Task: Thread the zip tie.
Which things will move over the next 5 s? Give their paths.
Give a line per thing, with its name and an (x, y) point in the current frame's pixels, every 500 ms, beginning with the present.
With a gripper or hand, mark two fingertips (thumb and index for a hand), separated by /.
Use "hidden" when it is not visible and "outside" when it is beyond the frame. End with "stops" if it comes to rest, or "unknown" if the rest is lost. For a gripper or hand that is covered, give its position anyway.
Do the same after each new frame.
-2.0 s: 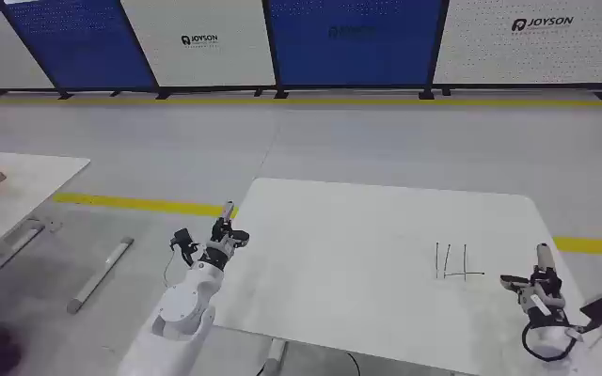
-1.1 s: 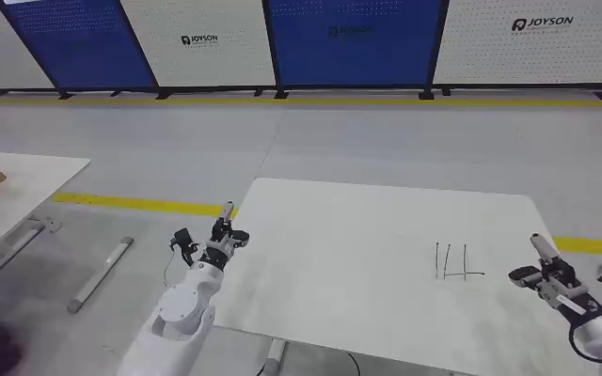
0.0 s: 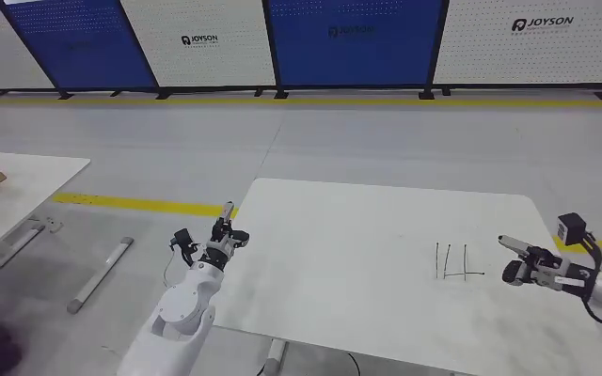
robot's right gripper: (502, 238)/(504, 271) (500, 236)/(502, 268) (515, 236)/(513, 270) (498, 247)/(518, 285) (491, 252)/(514, 288) (473, 262)/(498, 287) (470, 260)/(493, 286) (469, 261)/(492, 288) (469, 266)/(483, 285) (472, 269)/(480, 280) (476, 271)/(479, 275)

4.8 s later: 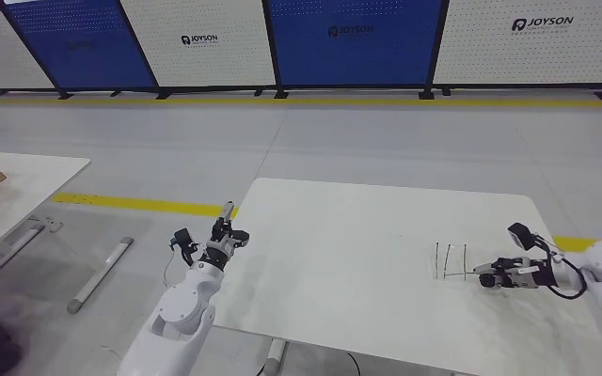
black zip tie: (465, 274) (464, 274) (473, 260) (467, 255) (439, 242) (420, 245) (399, 244) (383, 239) (364, 242) stops
robot's left gripper: (242, 231)/(230, 199) (242, 231)/(230, 199) (242, 231)/(230, 199) (242, 231)/(230, 199) (262, 227)/(252, 197) (277, 229)/(271, 199) (315, 243)/(321, 217) (330, 245)/(335, 218) (353, 256)/(359, 226) (355, 251)/(358, 219) (353, 250)/(355, 221)
robot's right gripper: (473, 270)/(480, 280) (477, 273)/(478, 273) (484, 259)/(484, 259) (482, 253)/(482, 253) (454, 240)/(454, 241) (437, 250)/(437, 250) (406, 240)/(406, 240) (395, 241)/(395, 241) (370, 242)/(370, 242) stops

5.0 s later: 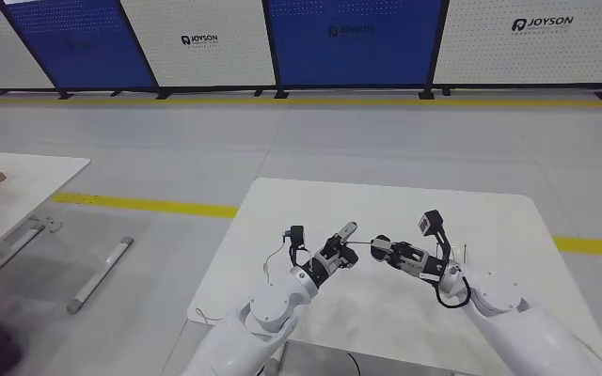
black zip tie: (359, 243) (358, 243) (357, 243) (352, 243) (337, 243) (335, 242) (332, 241) (330, 237) (328, 233) (324, 237) (323, 237)
robot's left gripper: (353, 250)/(355, 221) (363, 243)/(365, 232) (363, 236)/(363, 236) (362, 238)/(362, 237) (344, 238)/(344, 238) (339, 218)/(339, 218) (335, 228)/(335, 227) (334, 240)/(334, 240) (330, 216)/(330, 216) (320, 217)/(320, 217) (335, 244)/(336, 244)
robot's right gripper: (371, 242)/(371, 242) (371, 242)/(371, 242) (370, 242)/(370, 242) (378, 235)/(373, 253) (395, 233)/(386, 258) stops

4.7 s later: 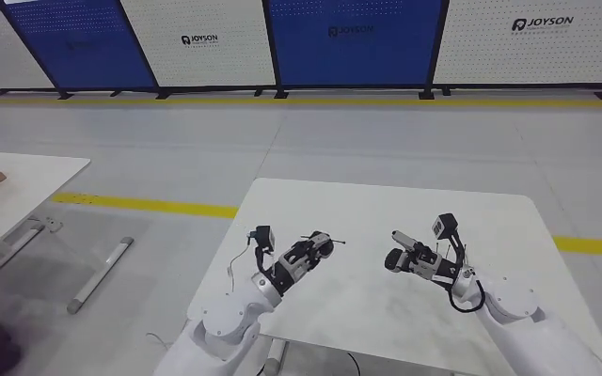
black zip tie: (323, 239) (324, 236) (325, 234) (342, 245) (343, 247) (349, 259) stops
robot's left gripper: (330, 232)/(330, 232) (340, 237)/(340, 236) (335, 227)/(335, 227) (348, 239)/(349, 239) (348, 238)/(348, 238) (356, 255)/(357, 255) stops
robot's right gripper: (395, 233)/(386, 258) (395, 233)/(386, 258) (395, 233)/(386, 258) (395, 233)/(386, 258) (395, 233)/(386, 258) (395, 233)/(386, 258) (403, 228)/(399, 251) (420, 228)/(428, 257) (431, 220)/(457, 242) (432, 235)/(474, 253) (425, 243)/(467, 257)

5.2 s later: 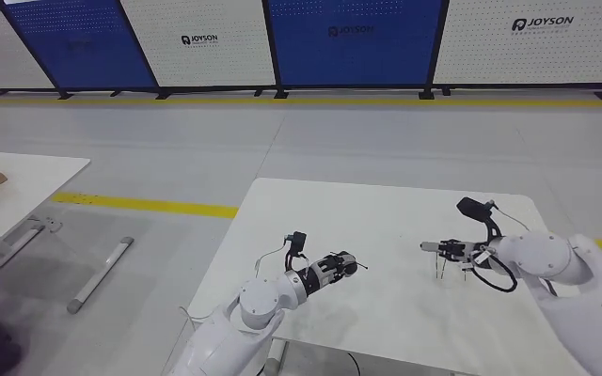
robot's right gripper: (421, 246)/(463, 260) (420, 246)/(463, 259) (433, 252)/(481, 258) (431, 250)/(480, 258) (435, 258)/(466, 264) (435, 258)/(464, 265) (436, 258)/(464, 265) (438, 259)/(460, 265) (437, 259)/(458, 265) (436, 261)/(455, 265) (447, 264)/(447, 264)

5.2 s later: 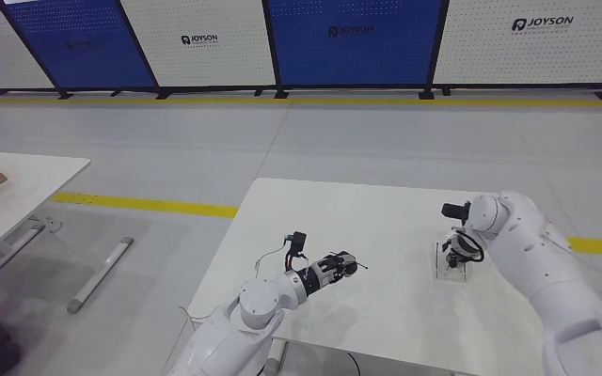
black zip tie: (349, 259) (349, 259) (349, 259) (349, 259) (349, 259) (349, 259) (342, 247) (341, 243) stops
black zip tie: (448, 259) (450, 249) (458, 243) (461, 248) (461, 248) (461, 248) (461, 248) (454, 247) (446, 247) (443, 246) (434, 234)
robot's left gripper: (356, 255)/(357, 255) (356, 255)/(357, 255) (356, 255)/(357, 255) (356, 255)/(357, 255) (356, 255)/(357, 255) (356, 255)/(357, 255) (352, 243)/(352, 243) (348, 239)/(348, 239) stops
robot's right gripper: (447, 262)/(447, 262) (445, 250)/(445, 250) (456, 246)/(457, 246) (456, 247)/(457, 247) (456, 247)/(457, 247) (456, 247)/(457, 247) (456, 247)/(457, 247) (452, 244)/(453, 244) (438, 243)/(438, 243) (438, 243)/(438, 243) (434, 226)/(434, 227)

